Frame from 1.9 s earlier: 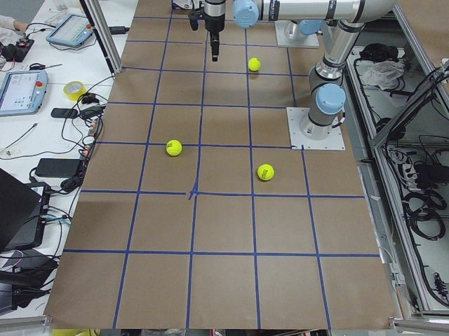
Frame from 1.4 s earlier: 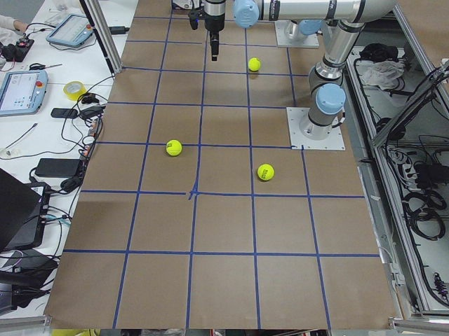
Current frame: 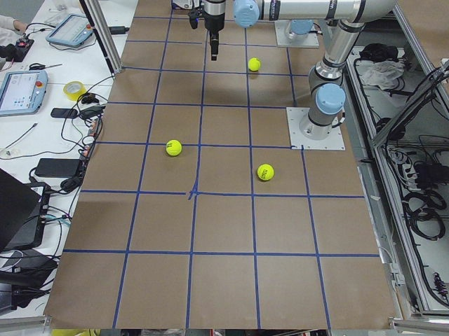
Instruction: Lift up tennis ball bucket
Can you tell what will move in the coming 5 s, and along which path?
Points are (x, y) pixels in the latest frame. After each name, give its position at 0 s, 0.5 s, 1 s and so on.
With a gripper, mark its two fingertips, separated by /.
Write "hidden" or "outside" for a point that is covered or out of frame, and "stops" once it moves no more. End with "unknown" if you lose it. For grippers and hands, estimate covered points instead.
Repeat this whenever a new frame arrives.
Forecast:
white and blue tennis ball can: (185, 3) (185, 3) (185, 3) (185, 3) (185, 3) (184, 4) (182, 5) (180, 5) (173, 21) (169, 47) (168, 67)
robot's right gripper: outside outside outside (191, 6)/outside (192, 10)/(193, 2) (193, 11)/(193, 4) (194, 9)/(193, 4) (191, 11)/(188, 6) (183, 25)/(176, 21) (178, 46)/(168, 43) (178, 71)/(166, 69)

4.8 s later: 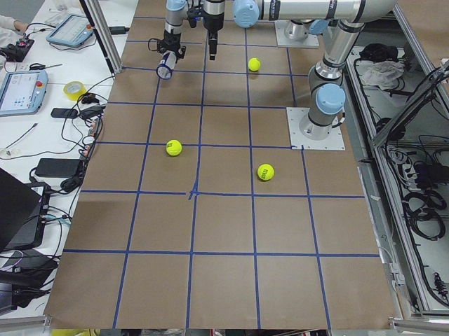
white and blue tennis ball can: (167, 64) (171, 71) (174, 78) (178, 83) (180, 83) (182, 83) (184, 83) (186, 83) (189, 83) stops
robot's left gripper: (212, 61)/(212, 48) (211, 60)/(212, 47) (212, 60)/(212, 47) (211, 63)/(211, 50) (204, 69)/(203, 54) (192, 77)/(193, 61) (180, 85)/(180, 67) (178, 94)/(176, 76) (191, 95)/(187, 78) (196, 96)/(191, 80) (194, 96)/(189, 80)
robot's right gripper: (176, 63)/(165, 60) (181, 78)/(169, 76) (185, 76)/(170, 75) (191, 53)/(174, 52) (199, 6)/(182, 1) outside outside outside outside stops

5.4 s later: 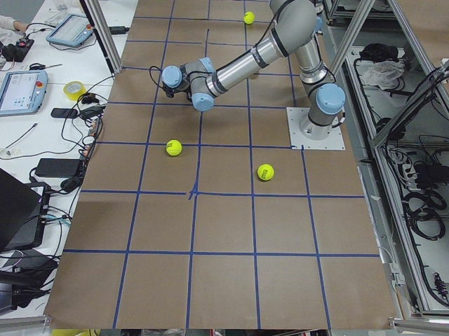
white and blue tennis ball can: (191, 83) (191, 83) (186, 82) (180, 81) (175, 79) (171, 76) (167, 72) (166, 70) (170, 71) (175, 72) (178, 73)
robot's left gripper: (194, 96)/(189, 80) (194, 94)/(190, 82) (186, 85)/(186, 84) (173, 75)/(173, 75) (169, 70)/(169, 70) (167, 65)/(167, 65) (163, 60)/(163, 60) (162, 57)/(162, 57) (167, 59)/(167, 59) (173, 60)/(173, 60) (176, 62)/(176, 62)

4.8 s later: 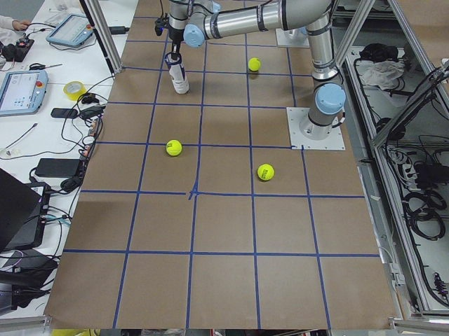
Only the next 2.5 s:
robot's left gripper: (175, 61)/(175, 61) (177, 63)/(177, 63) (178, 61)/(180, 51) (183, 52)/(185, 40) (195, 44)/(196, 32) (204, 48)/(205, 36)

